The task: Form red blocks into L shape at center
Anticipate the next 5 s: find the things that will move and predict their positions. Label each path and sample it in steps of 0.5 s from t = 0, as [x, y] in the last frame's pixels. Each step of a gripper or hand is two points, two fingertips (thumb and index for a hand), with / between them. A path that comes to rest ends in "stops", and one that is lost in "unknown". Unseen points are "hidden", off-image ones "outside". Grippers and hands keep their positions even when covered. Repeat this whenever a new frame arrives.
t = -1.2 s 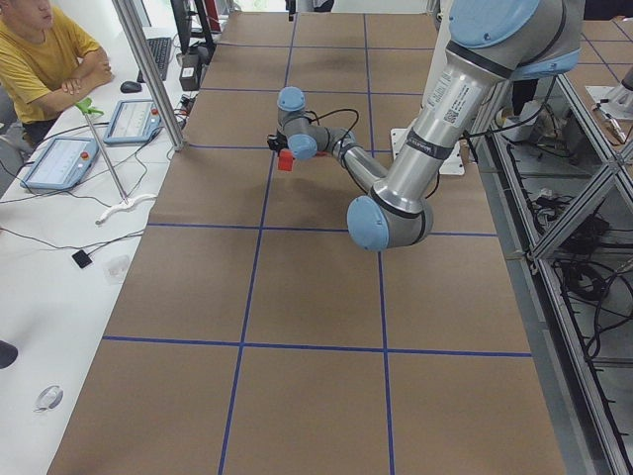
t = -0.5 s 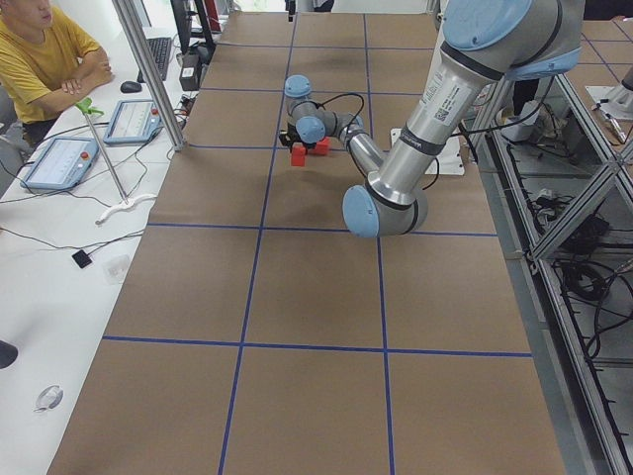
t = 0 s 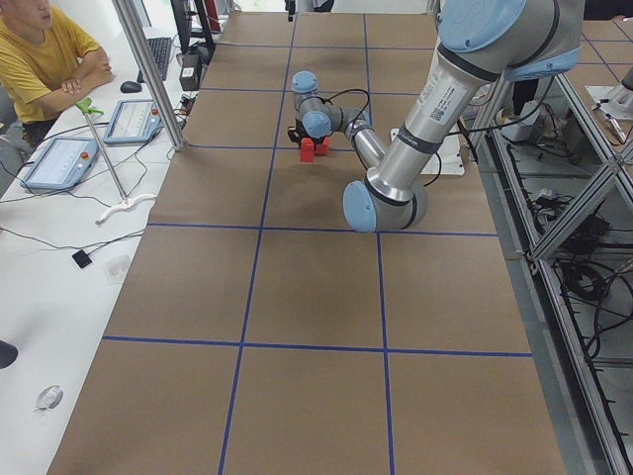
hand on the left: [79, 83]/[72, 93] [79, 83]/[72, 93] [79, 83]/[72, 93] [79, 83]/[72, 93] [79, 83]/[72, 93] [79, 84]/[72, 94] [79, 84]/[72, 94] [81, 84]/[74, 94] [83, 79]/[77, 92] [106, 61]/[105, 70] [151, 34]/[161, 32]
robot's left gripper: [301, 148]/[314, 150] [303, 144]/[316, 146] [303, 142]/[315, 143] [302, 142]/[315, 143] [302, 141]/[316, 143] [301, 139]/[317, 141] [281, 129]/[303, 132] [245, 149]/[270, 147] [223, 197]/[248, 186] [214, 268]/[238, 247] [238, 345]/[254, 313]
robot's right gripper: [290, 22]/[287, 12] [290, 22]/[287, 12] [290, 22]/[287, 12] [290, 22]/[287, 12] [290, 22]/[287, 12] [290, 22]/[287, 12] [290, 22]/[287, 13] [291, 23]/[288, 13] [297, 17]/[295, 7] [312, 13]/[311, 4] [320, 13]/[321, 4]

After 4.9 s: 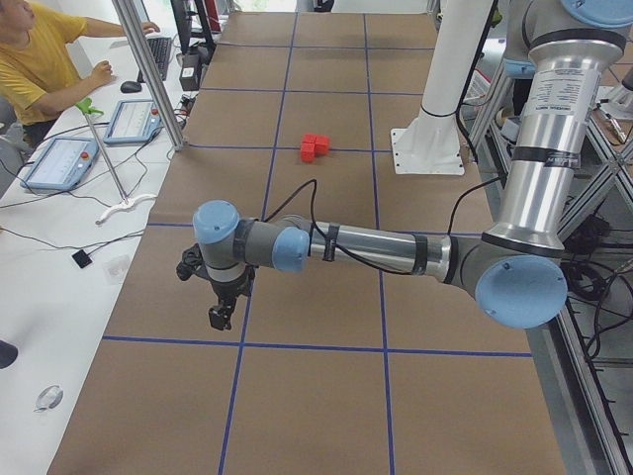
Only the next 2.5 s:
robot's left gripper: [227, 326]/[246, 297] [267, 372]/[278, 336] [302, 359]/[306, 322] [301, 356]/[306, 320] stops

